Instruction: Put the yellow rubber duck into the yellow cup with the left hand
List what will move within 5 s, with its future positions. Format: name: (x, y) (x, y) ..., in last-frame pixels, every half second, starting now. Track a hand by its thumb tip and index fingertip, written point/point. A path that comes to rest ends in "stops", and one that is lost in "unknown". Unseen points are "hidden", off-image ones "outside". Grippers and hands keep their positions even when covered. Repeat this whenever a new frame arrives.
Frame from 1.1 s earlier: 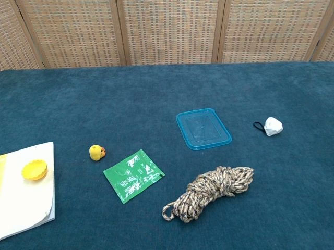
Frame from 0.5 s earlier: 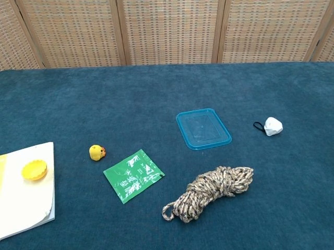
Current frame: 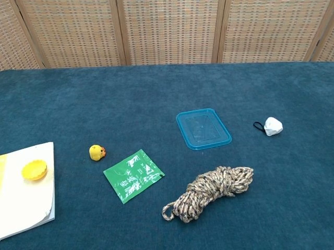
yellow rubber duck: (97, 153) (97, 153) (97, 153) (97, 153) (97, 153) (97, 153) (95, 156) (88, 152) (81, 142) (40, 156) (26, 162)
robot hand: outside outside (29, 135)/(63, 99) (69, 137)/(89, 120) (79, 155)/(100, 137) (82, 159)/(102, 143) (85, 162)/(99, 150) (82, 156)/(93, 146) (74, 146)/(85, 136) (32, 162)/(46, 150) (18, 167)/(32, 155)

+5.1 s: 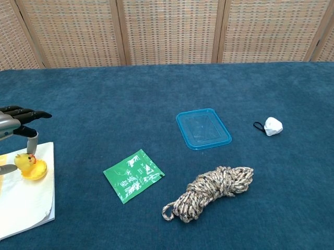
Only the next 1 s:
yellow rubber duck: (25, 162) (33, 169) (33, 169)
robot hand: (17, 167)/(30, 155) (20, 170)/(41, 155) (18, 154)/(54, 110)

